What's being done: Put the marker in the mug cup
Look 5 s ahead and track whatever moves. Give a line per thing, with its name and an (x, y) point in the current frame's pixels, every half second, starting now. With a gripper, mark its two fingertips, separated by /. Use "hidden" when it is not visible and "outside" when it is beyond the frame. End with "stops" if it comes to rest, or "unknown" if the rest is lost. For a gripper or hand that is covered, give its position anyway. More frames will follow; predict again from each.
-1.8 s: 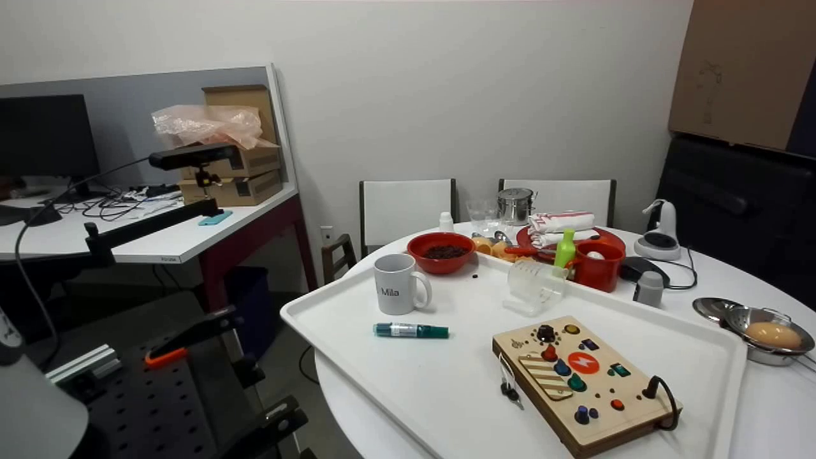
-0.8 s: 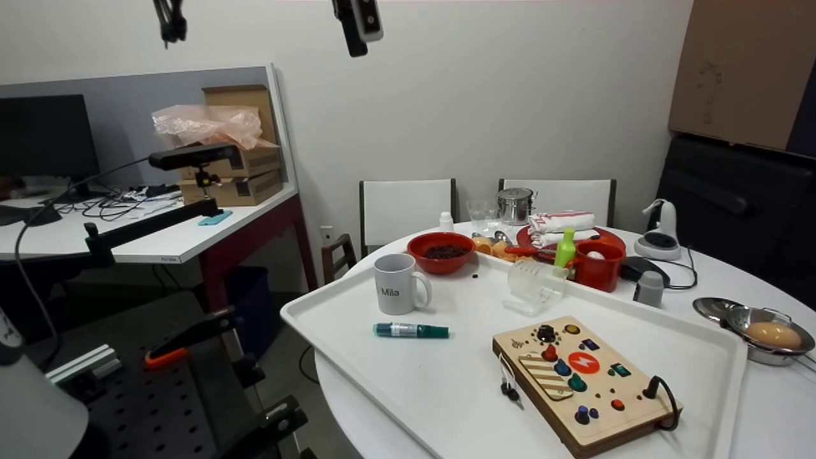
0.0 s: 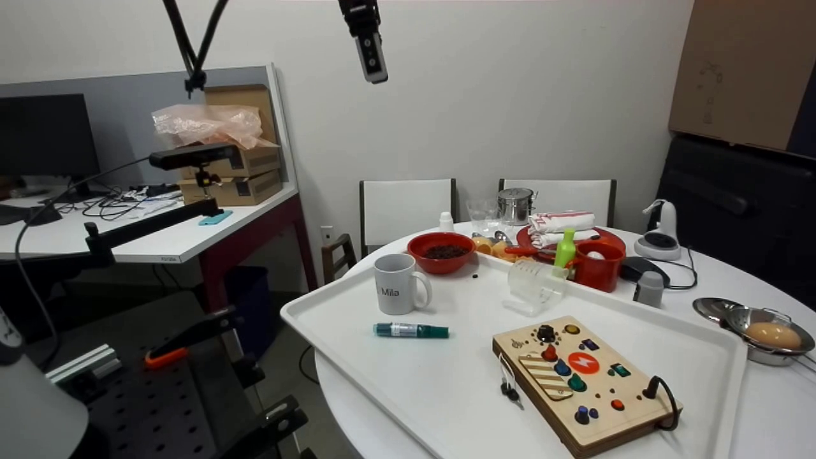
gripper: (381, 82)/(384, 85) (381, 158)/(397, 145) (379, 213)/(395, 200) (387, 220)/(399, 206) (403, 250)/(404, 231) (422, 285)/(420, 265) (428, 298)/(426, 279) (432, 315)/(431, 291) (430, 333)/(430, 304) (436, 341)/(434, 311) (440, 349)/(438, 324)

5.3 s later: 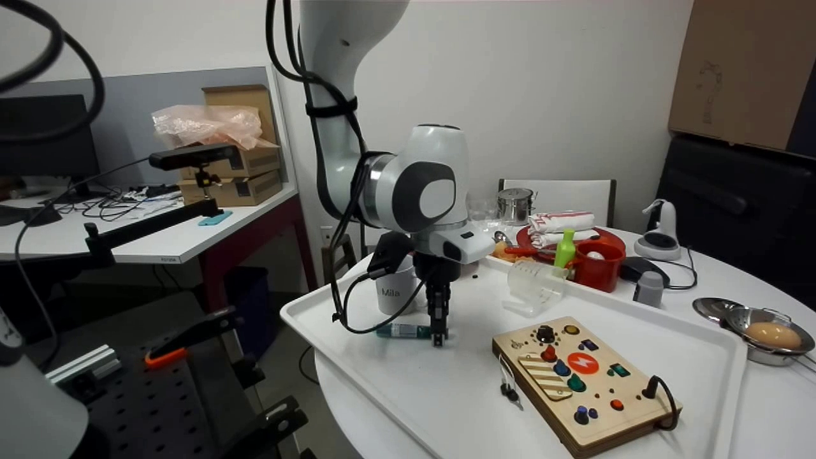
green marker: (413, 331) (421, 331) (430, 325) (444, 288) (443, 253) (426, 223) (388, 213) (366, 216) (369, 213) (377, 217) (385, 234)
gripper: (438, 345)/(438, 329) (440, 340)/(440, 332) (464, 327)/(463, 319) (469, 275)/(466, 268) (451, 230)/(446, 225) (434, 198)/(428, 194) (390, 188)/(383, 185) (371, 194)/(364, 192) (376, 188)/(369, 186) (384, 196)/(377, 193) (393, 209)/(387, 206)

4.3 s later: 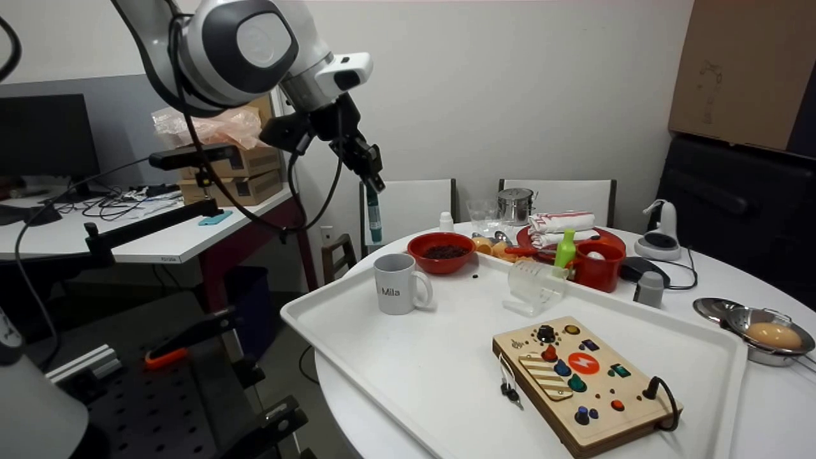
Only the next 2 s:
green marker: (374, 210) (381, 224) (389, 247) (396, 270) (396, 272)
gripper: (381, 190)/(374, 187) (388, 202)/(381, 200) (403, 215)/(391, 210) (421, 216)/(399, 206) (455, 201)/(426, 197)

